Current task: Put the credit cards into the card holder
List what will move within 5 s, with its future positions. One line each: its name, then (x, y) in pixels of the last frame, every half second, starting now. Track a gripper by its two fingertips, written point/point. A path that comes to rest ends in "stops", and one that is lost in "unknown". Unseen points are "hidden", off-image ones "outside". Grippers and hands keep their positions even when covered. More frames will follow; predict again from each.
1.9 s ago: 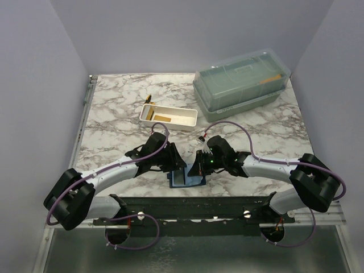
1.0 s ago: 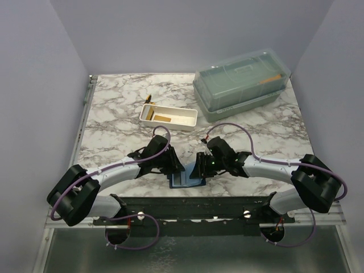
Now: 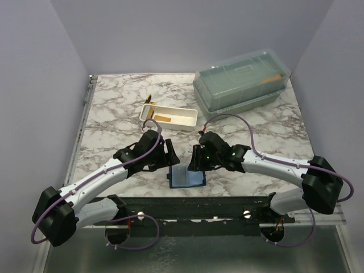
gold credit card with black stripe: (150, 114) (150, 114) (150, 114) (150, 114) (150, 115) (149, 114) (149, 114) (148, 114) (148, 114) hidden (172, 110)
robot's left gripper: (165, 164)/(179, 161) (154, 127)/(168, 119) (142, 105)/(159, 100) (139, 112)/(154, 113) (138, 114)/(149, 116) (139, 114)/(147, 115) (138, 113)/(146, 114) (139, 113)/(144, 113) (143, 113)/(144, 113) (147, 106)/(147, 106) (170, 109)/(170, 109)
robot's right gripper: (189, 169)/(194, 168) (187, 137)/(193, 138) (176, 123)/(183, 125) (187, 131)/(194, 132) (191, 133)/(198, 134) (190, 134)/(197, 135) (190, 135)/(196, 136) (189, 136)/(195, 136) (189, 136)/(195, 137) (190, 138)/(196, 138) (188, 139)/(193, 139)

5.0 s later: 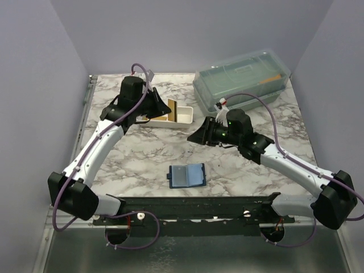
gold credit card with black stripe: (172, 110) (185, 117) (187, 121) (191, 131) (196, 151) (194, 175) (194, 178) stops
robot's left gripper: (170, 110)/(170, 110) (181, 116)/(181, 116) (183, 121)/(183, 121) (185, 128)/(185, 128) (170, 153)/(182, 144) (168, 175)/(179, 171) (165, 176)/(174, 173) (167, 176)/(173, 173) stops
robot's right gripper: (188, 138)/(193, 139) (193, 130)/(196, 131) (195, 126)/(196, 126) (195, 129)/(195, 129) (201, 154)/(201, 154) (197, 174)/(197, 174) (196, 176)/(196, 176) stops

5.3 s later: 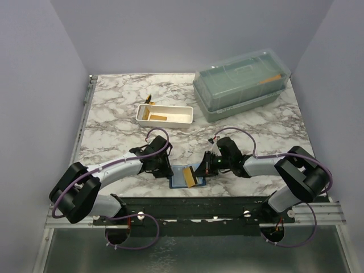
gold credit card with black stripe: (191, 177) (188, 175) (185, 175) (182, 176) stops
robot's left gripper: (168, 175)/(172, 174) (170, 175)/(173, 174) (170, 176)/(172, 175) (170, 177)/(172, 176) (172, 177)/(173, 176) (168, 173)/(176, 169) (184, 175)/(192, 171) (192, 178)/(198, 176) (193, 178)/(196, 177) (191, 181)/(194, 180) (192, 181)/(193, 180)
robot's right gripper: (193, 175)/(193, 175) (192, 173)/(192, 173) (186, 176)/(187, 176) (185, 177)/(189, 178) (182, 178)/(188, 179) (189, 174)/(197, 175) (201, 175)/(203, 176) (204, 179)/(207, 179) (203, 180)/(207, 181) (203, 181)/(204, 181) (200, 179)/(202, 180)

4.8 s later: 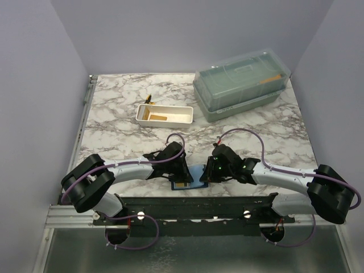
gold credit card with black stripe: (181, 179) (182, 179) (183, 179) (181, 179) (182, 179) (183, 179) (183, 180) (183, 180) (178, 179) (174, 177) (173, 177)
blue card holder: (189, 177) (189, 177) (190, 177) (189, 177) (189, 177) (190, 177) (190, 177) (190, 177) (186, 177) (181, 177) (181, 176)
robot's left gripper: (191, 181)/(193, 180) (192, 181)/(194, 180) (193, 179)/(194, 179) (187, 173)/(197, 168) (189, 168)/(199, 164) (193, 166)/(197, 164) (192, 168)/(194, 167) (192, 168)/(194, 167) (186, 171)/(196, 166) (185, 172)/(194, 168) (181, 174)/(194, 170)
robot's right gripper: (200, 180)/(202, 180) (199, 178)/(200, 179) (198, 178)/(198, 178) (198, 178)/(198, 178) (197, 176)/(197, 176) (196, 178)/(200, 178) (196, 175)/(199, 175) (197, 177)/(200, 177) (196, 177)/(199, 177) (195, 177)/(197, 177) (193, 177)/(196, 177)

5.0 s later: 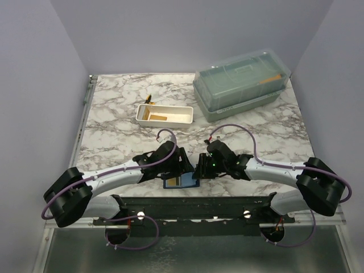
robot's left gripper: (181, 174)/(194, 170) (181, 171)/(192, 168) (178, 171)/(185, 169) (174, 169)/(187, 166) (180, 169)/(185, 168) (180, 174)/(183, 173) (181, 175)/(183, 175) (181, 174)/(185, 173) (182, 176)/(183, 176) (182, 177)/(183, 177) (179, 171)/(183, 169)
robot's right gripper: (193, 177)/(196, 177) (191, 176)/(194, 176) (191, 176)/(194, 176) (190, 174)/(193, 174) (191, 176)/(195, 176) (190, 176)/(194, 177) (187, 177)/(191, 177) (190, 175)/(195, 175) (190, 176)/(195, 176) (188, 176)/(191, 176) (187, 176)/(187, 176)

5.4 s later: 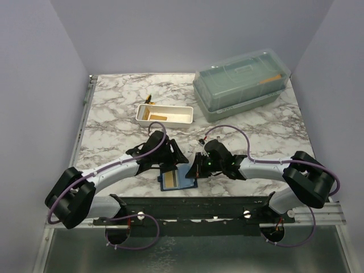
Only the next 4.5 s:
gold credit card with black stripe: (171, 179) (172, 178) (175, 178) stops
blue card holder: (178, 177) (179, 177) (183, 177) stops
robot's left gripper: (178, 167)/(188, 161) (187, 167)/(189, 166) (185, 166)/(185, 166) (183, 167)/(183, 167) (183, 168)/(183, 168) (184, 168)/(184, 168) (175, 166)/(184, 162) (182, 167)/(184, 166) stops

